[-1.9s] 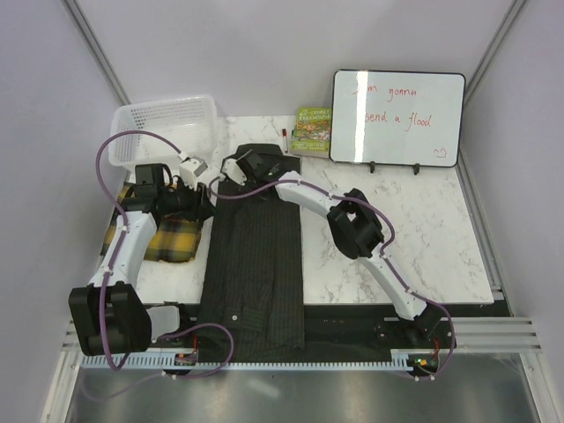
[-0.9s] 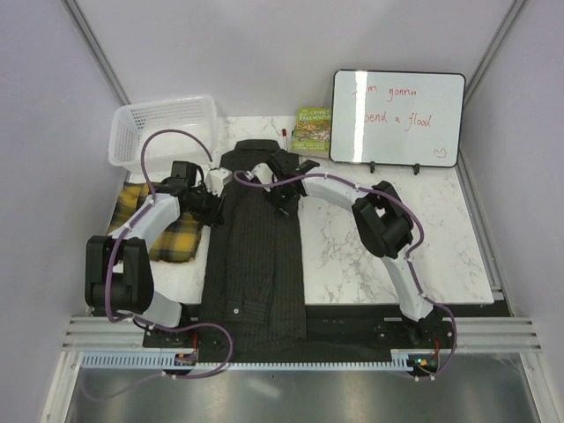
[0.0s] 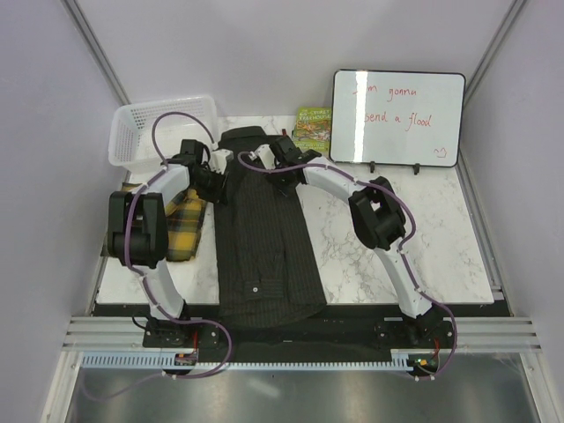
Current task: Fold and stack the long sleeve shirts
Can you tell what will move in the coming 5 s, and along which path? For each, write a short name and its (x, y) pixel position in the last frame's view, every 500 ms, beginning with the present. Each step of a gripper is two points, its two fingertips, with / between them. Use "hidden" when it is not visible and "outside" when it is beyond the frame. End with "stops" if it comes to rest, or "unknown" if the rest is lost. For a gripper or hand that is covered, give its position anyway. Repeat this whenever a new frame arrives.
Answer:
dark pinstriped long sleeve shirt: (264, 233) (266, 226) (266, 226) (264, 218) (260, 201) (260, 201) (260, 201) (260, 201) (259, 202) (259, 208) (258, 199)
robot's left gripper: (222, 202)/(227, 204) (230, 188)/(234, 189) (235, 217)/(240, 219) (237, 222)/(242, 224) (229, 186)/(245, 196) (217, 204)/(226, 234) (221, 265)/(218, 292) (223, 262)/(220, 282) (222, 269)/(222, 269) (219, 282)/(219, 282) (221, 238)/(221, 238)
robot's right gripper: (282, 193)/(286, 189) (285, 188)/(291, 182) (299, 221)/(305, 213) (292, 227)/(296, 221) (289, 210)/(297, 198) (299, 225)/(300, 193) (318, 285)/(306, 262) (303, 282)/(292, 263) (296, 272)/(296, 272) (299, 284)/(299, 284) (292, 224)/(292, 224)

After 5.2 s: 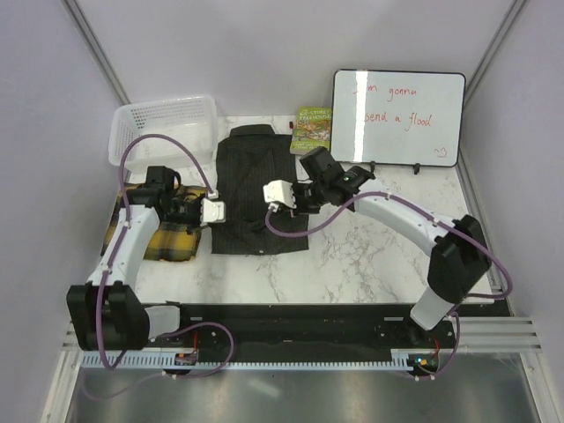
dark pinstriped long sleeve shirt: (258, 192) (258, 190) (257, 189) (263, 213) (265, 226) stops
robot's left gripper: (223, 222)/(223, 222) (224, 202)/(224, 202) (223, 208)/(223, 208) (232, 250)/(232, 250) (210, 220)/(214, 227) (232, 253)/(233, 258) (224, 233)/(226, 238) (222, 214)/(228, 227) (251, 275)/(248, 292) (253, 279)/(250, 293) (255, 283)/(255, 283)
robot's right gripper: (291, 209)/(291, 209) (289, 190)/(289, 190) (286, 196)/(286, 196) (297, 233)/(297, 233) (299, 217)/(302, 206) (291, 250)/(291, 249) (286, 232)/(287, 231) (279, 215)/(281, 211) (259, 226)/(261, 222) (262, 236)/(263, 233) (261, 236)/(262, 234)

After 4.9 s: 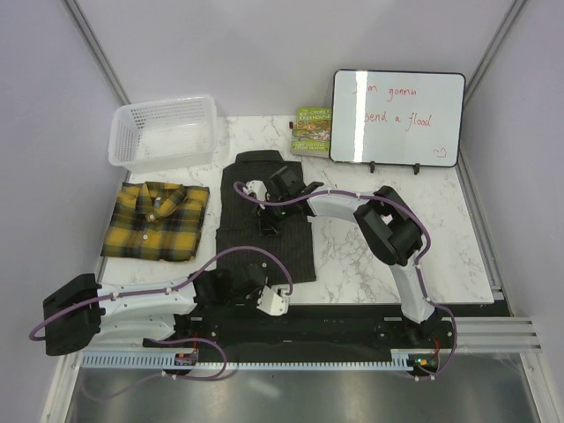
dark pinstriped long sleeve shirt: (265, 220) (270, 245) (267, 245) (270, 255) (273, 268) (274, 271) (275, 268) (275, 259) (273, 254) stops
robot's left gripper: (255, 282)/(255, 282) (259, 293)/(259, 293) (255, 266)/(255, 266) (257, 249)/(257, 249) (263, 277)/(263, 277) (263, 278)/(263, 278) (264, 264)/(264, 264) (267, 221)/(267, 221) (266, 218)/(266, 218) (240, 193)/(244, 204) (228, 225)/(241, 230)
robot's right gripper: (261, 236)/(262, 233) (265, 264)/(266, 261) (266, 206)/(268, 203) (270, 222)/(271, 221) (285, 248)/(285, 246) (276, 219)/(277, 217) (280, 227)/(281, 225) (280, 227)/(280, 225) (280, 225)/(281, 224) (299, 188)/(307, 178) (317, 231)/(333, 233)

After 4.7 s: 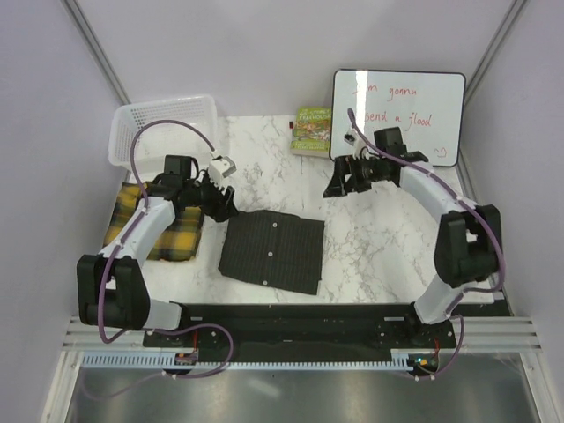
dark pinstriped long sleeve shirt: (272, 251) (272, 251) (272, 250) (268, 242) (268, 238) (270, 235) (271, 232) (273, 228) (277, 224) (288, 225) (304, 239)
robot's left gripper: (227, 202)/(239, 213) (224, 231)/(237, 231) (227, 242)/(235, 240) (230, 234)/(230, 234) (215, 204)/(225, 206) (241, 208)/(244, 208) (241, 204)/(247, 201) (253, 259)/(258, 254) (248, 240)/(253, 235) (223, 219)/(229, 212) (223, 223)/(231, 215)
robot's right gripper: (324, 196)/(340, 192) (313, 237)/(328, 241) (305, 242)/(310, 244) (308, 233)/(308, 233) (311, 212)/(317, 210) (287, 214)/(289, 213) (291, 204)/(296, 202) (286, 253)/(289, 253) (306, 230)/(307, 227) (276, 235)/(277, 232) (328, 264)/(328, 261)

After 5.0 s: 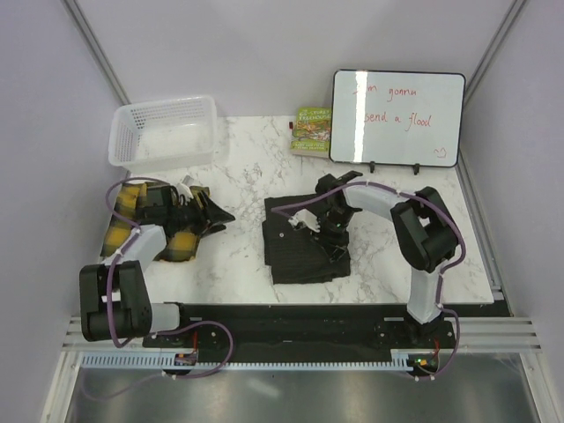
dark pinstriped long sleeve shirt: (306, 240) (307, 240) (307, 240) (304, 238) (286, 225) (263, 205) (254, 198) (277, 213) (281, 215) (292, 229) (297, 237)
robot's left gripper: (226, 226)/(234, 218) (257, 250)/(266, 240) (273, 246)/(281, 237) (281, 243)/(282, 242) (267, 223)/(267, 223) (231, 142)/(231, 142) (264, 216)/(264, 216) (301, 219)/(315, 241) (252, 172)/(267, 186) (257, 243)/(257, 244) (289, 211)/(301, 224)
robot's right gripper: (332, 262)/(332, 258) (317, 236)/(318, 231) (313, 240)/(315, 237) (310, 240)/(312, 237) (326, 222)/(330, 219) (345, 216)/(350, 212) (356, 218)/(360, 215) (363, 222)/(368, 221) (353, 234)/(359, 236) (354, 239)/(360, 241) (350, 231)/(357, 231)

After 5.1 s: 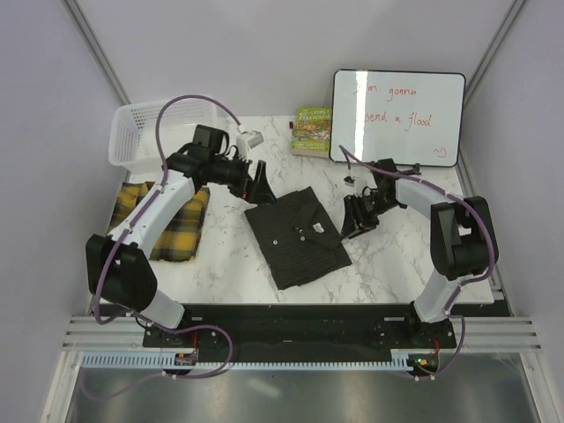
dark pinstriped long sleeve shirt: (297, 237) (295, 233) (293, 222) (293, 219) (293, 219) (293, 219) (293, 219) (293, 219) (298, 216) (302, 214) (303, 213)
robot's left gripper: (262, 193)/(278, 202) (244, 198)/(261, 203) (241, 204)/(259, 208) (243, 201)/(261, 203) (242, 201)/(260, 204) (243, 200)/(261, 202) (243, 185)/(261, 187) (243, 185)/(261, 188) (242, 193)/(261, 195) (239, 231)/(255, 223) (228, 234)/(241, 220)
robot's right gripper: (341, 237)/(348, 236) (343, 247)/(343, 247) (334, 183)/(340, 180) (333, 212)/(338, 211) (332, 213)/(338, 212) (334, 212)/(341, 212) (332, 212)/(338, 211) (335, 211)/(335, 211) (347, 207)/(347, 207) (340, 194)/(347, 191) (292, 209)/(295, 200)

